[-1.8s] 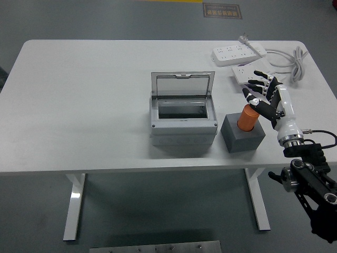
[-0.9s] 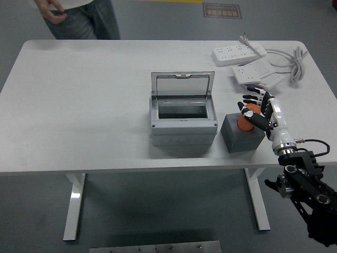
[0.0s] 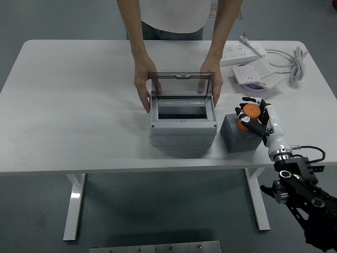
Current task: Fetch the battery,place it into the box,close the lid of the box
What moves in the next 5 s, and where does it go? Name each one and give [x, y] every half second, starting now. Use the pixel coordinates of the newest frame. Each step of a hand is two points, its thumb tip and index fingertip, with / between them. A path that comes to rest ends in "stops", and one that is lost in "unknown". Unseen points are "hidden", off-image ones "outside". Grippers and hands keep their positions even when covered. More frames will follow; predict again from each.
orange cylindrical battery: [247, 118] [246, 118] [246, 117] [245, 117] [245, 118] [245, 119] [245, 119] [246, 112] [246, 101] [237, 92] [217, 95]
robot hand: [237, 109]/[243, 99] [238, 109]/[240, 99] [238, 107]/[238, 97] [237, 106]/[237, 97] [237, 107]/[236, 100] [236, 108]/[234, 102] [235, 109]/[233, 104] [235, 100]/[233, 95] [232, 90]/[229, 85] [219, 86]/[216, 83] [201, 98]/[200, 89]
human hand on the right: [200, 92]/[214, 106] [197, 92]/[211, 106] [195, 90]/[209, 104] stops

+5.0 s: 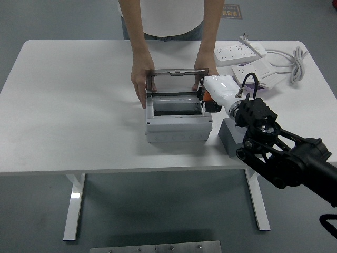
orange cylindrical battery: [217, 95] [190, 100] [183, 99] [177, 100] [174, 101] [176, 100] [178, 99] [178, 99] [179, 101] [183, 105] [189, 109]
robot hand: [201, 98]/[200, 89] [174, 103]/[172, 96] [167, 102]/[165, 95] [161, 102]/[158, 96] [158, 104]/[155, 98] [160, 103]/[157, 98] [162, 102]/[159, 97] [162, 102]/[159, 97] [160, 104]/[160, 98] [154, 109]/[160, 100] [148, 110]/[159, 98]

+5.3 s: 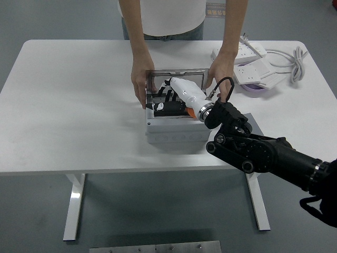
transparent box lid: [176, 82] [176, 82] [176, 82] [176, 83] [176, 83] [176, 83] [177, 86] [178, 92] [178, 102] [179, 106] [179, 106]
robot hand: [147, 105]/[158, 95] [148, 99]/[157, 90] [151, 84]/[158, 76] [163, 60]/[171, 53] [162, 64]/[174, 54] [155, 74]/[169, 60] [154, 87]/[168, 73] [155, 96]/[170, 80] [153, 104]/[168, 88] [154, 103]/[169, 87] [179, 89]/[194, 75]
human hand on the left: [156, 92]/[144, 108] [156, 92]/[144, 108] [156, 92]/[145, 109] [156, 92]/[145, 109] [156, 92]/[145, 109] [156, 92]/[145, 109] [156, 92]/[145, 109] [155, 92]/[145, 109] [156, 91]/[145, 109] [150, 76]/[136, 98] [146, 49]/[149, 58]
human hand on the right: [207, 87]/[222, 103] [205, 87]/[218, 101] [199, 75]/[212, 95] [196, 89]/[209, 103] [196, 89]/[209, 102] [197, 89]/[210, 101] [200, 85]/[214, 97] [202, 83]/[216, 95] [203, 83]/[217, 95] [203, 82]/[218, 94] outside

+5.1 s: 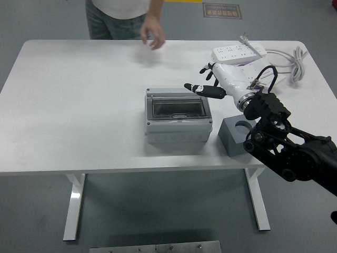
robot hand: [185, 85]/[201, 72] [216, 68]/[223, 62] [263, 53]/[267, 52] [286, 44]/[299, 34] [282, 47]/[296, 35] [277, 51]/[286, 42] [276, 51]/[286, 42] [279, 52]/[288, 44] [282, 52]/[291, 45] [285, 52]/[293, 46] [283, 53]/[289, 48]

